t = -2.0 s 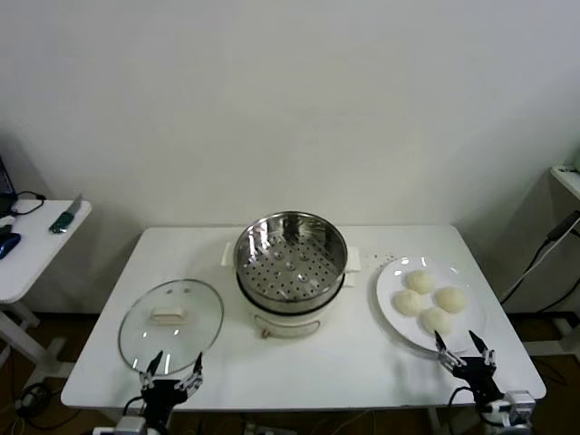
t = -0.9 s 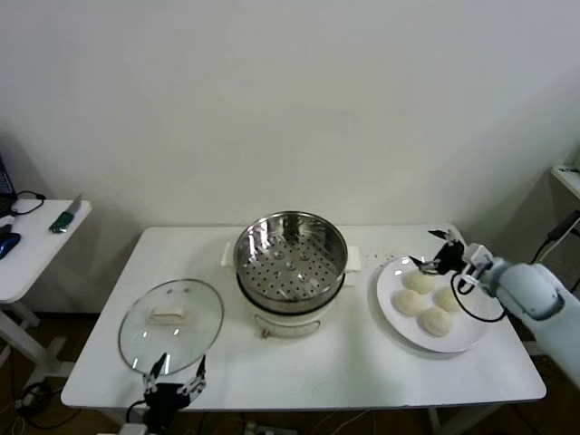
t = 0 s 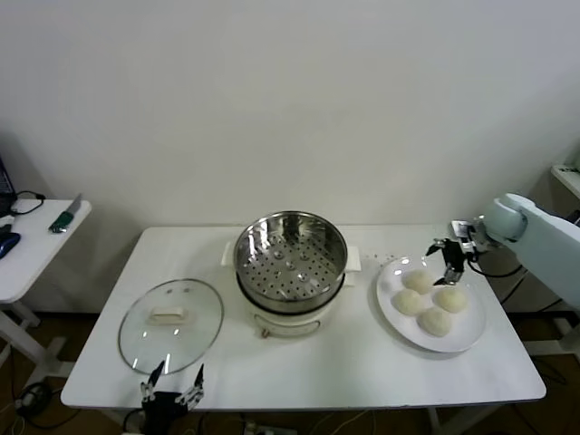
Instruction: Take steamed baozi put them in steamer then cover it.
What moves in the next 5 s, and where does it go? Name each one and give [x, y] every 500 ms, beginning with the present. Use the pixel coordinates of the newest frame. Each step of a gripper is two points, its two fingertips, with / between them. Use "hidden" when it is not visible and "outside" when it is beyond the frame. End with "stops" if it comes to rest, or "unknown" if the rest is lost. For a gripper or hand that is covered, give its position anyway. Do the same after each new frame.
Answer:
white baozi: [420, 282] [419, 282] [418, 281] [417, 276] [416, 263] [388, 227] [326, 214] [298, 230] [291, 237] [289, 240] [289, 241]
robot's left gripper: [163, 360]/[201, 362] [162, 362]/[200, 364] [164, 362]/[201, 365] [163, 363]/[200, 366] [165, 363]/[202, 366] [171, 363]/[208, 368] [171, 360]/[208, 364] [173, 361]/[210, 365] stops
robot's right gripper: [429, 258]/[436, 288] [423, 266]/[432, 294] [418, 266]/[426, 292] [421, 270]/[428, 292] [419, 260]/[426, 282] [378, 204]/[394, 226] [307, 209]/[332, 223] [286, 225]/[311, 233] [279, 234]/[303, 242] [280, 234]/[308, 243] [287, 223]/[317, 234]

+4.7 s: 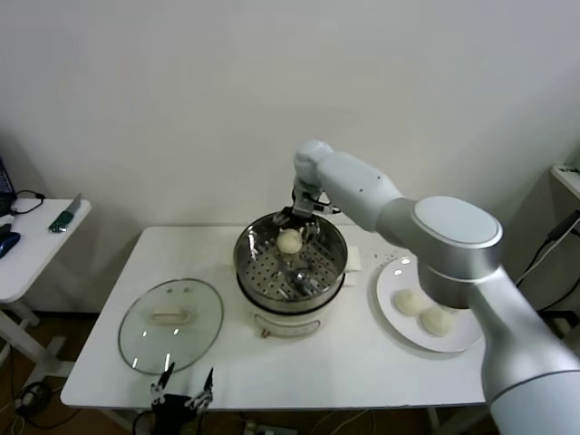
white baozi: [408, 303] [408, 303] [408, 303] [408, 303] [407, 302] [406, 302] [405, 300] [401, 265] [351, 225] [301, 234] [269, 251]
robot's right gripper: [282, 231]/[311, 241] [301, 222]/[333, 235] [393, 232]/[420, 259] [428, 263]/[443, 295] [414, 275]/[424, 305] [410, 286]/[417, 314] [408, 290]/[414, 313] [404, 252]/[411, 276] [349, 207]/[357, 233] [286, 225]/[295, 251] [268, 242]/[275, 266]

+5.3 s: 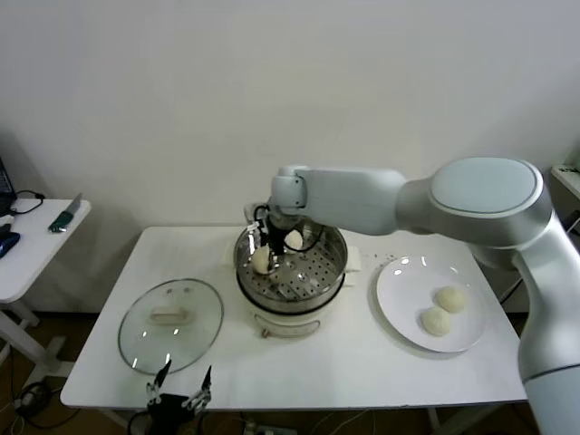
white baozi: [436, 321] [436, 321] [436, 321] [436, 321] [436, 321] [435, 318] [428, 303] [421, 288] [404, 266] [347, 247] [304, 270]
robot's right gripper: [266, 247]/[273, 271] [268, 238]/[275, 268] [333, 225]/[343, 255] [416, 262]/[428, 294] [433, 290]/[445, 321] [436, 302]/[446, 333] [437, 308]/[446, 335] [434, 303]/[443, 328] [399, 249]/[415, 273] [332, 235]/[360, 251] [288, 267]/[317, 274]

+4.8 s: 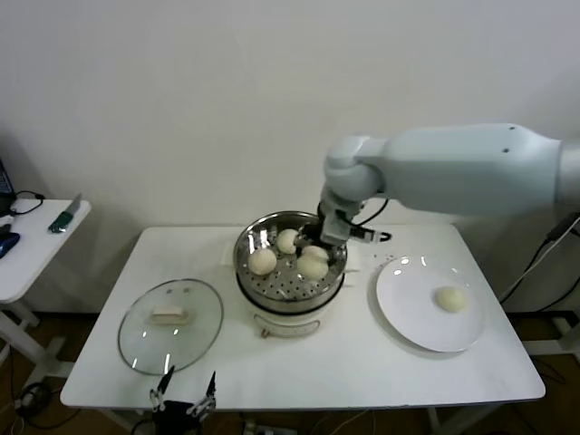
white baozi: [313, 263] [292, 280] [289, 283] stops
white baozi: [450, 299] [450, 299] [450, 299] [450, 299] [450, 299] [450, 299] [450, 299] [449, 299] [442, 286] [433, 265] [423, 244]
robot's right gripper: [300, 258]/[330, 267] [281, 276]/[309, 281] [275, 279]/[307, 285] [285, 266]/[319, 276] [361, 223]/[387, 248] [436, 245]/[452, 275] [454, 269]/[467, 298] [449, 280]/[461, 309] [449, 284]/[459, 311] [451, 283]/[461, 307] [438, 247]/[448, 271]

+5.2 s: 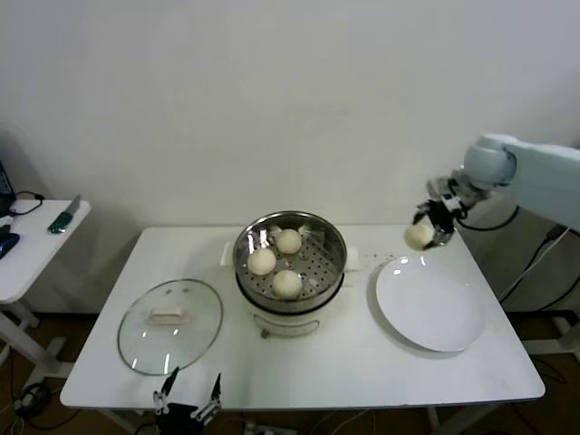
white baozi: [420, 236] [382, 245] [345, 254] [315, 262] stops
robot's left gripper: [178, 365]/[218, 371] [174, 362]/[214, 369] [170, 363]/[211, 368] [168, 363]/[209, 368] [168, 362]/[209, 367] [167, 357]/[209, 362] [162, 348]/[203, 352] [154, 341]/[197, 345] [131, 328]/[175, 335] [125, 314]/[158, 328] [145, 314]/[160, 332]
robot's right gripper: [415, 224]/[425, 250] [341, 213]/[350, 241] [317, 237]/[325, 263] [316, 249]/[323, 274] [311, 240]/[320, 270] [308, 199]/[305, 232] [358, 168]/[335, 193] [435, 205]/[404, 218] [452, 276]/[419, 283] [452, 307]/[419, 310] [455, 318]/[421, 320]

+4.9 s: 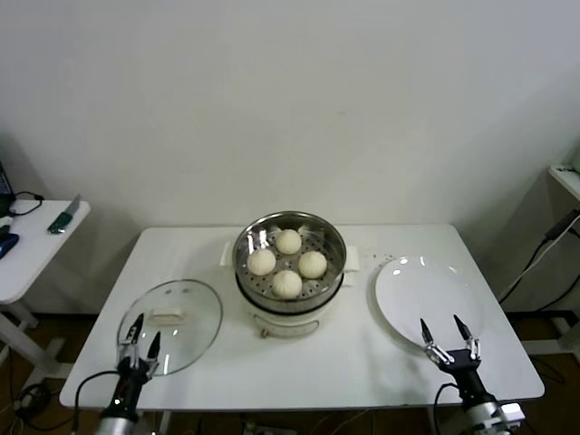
glass lid with cream handle: [170, 326] [170, 326] [170, 326] [170, 326] [170, 326] [166, 323] [147, 297] [165, 271] [203, 251] [265, 249] [286, 254]
robot's left gripper: [143, 314]/[161, 331] [149, 312]/[160, 330] [155, 300]/[164, 319] [158, 292]/[166, 311] [161, 297]/[165, 307] [161, 299]/[161, 301] [137, 271]/[138, 273] [141, 236]/[143, 238] [188, 220]/[189, 222] [251, 216]/[252, 218] [281, 220]/[282, 223]
robot's right gripper: [455, 316]/[421, 319] [457, 320]/[423, 323] [463, 321]/[428, 323] [466, 324]/[431, 326] [464, 326]/[429, 327] [468, 324]/[432, 325] [472, 321]/[436, 323] [471, 320]/[434, 323] [471, 320]/[435, 323] [479, 324]/[442, 325] [482, 324]/[445, 325]

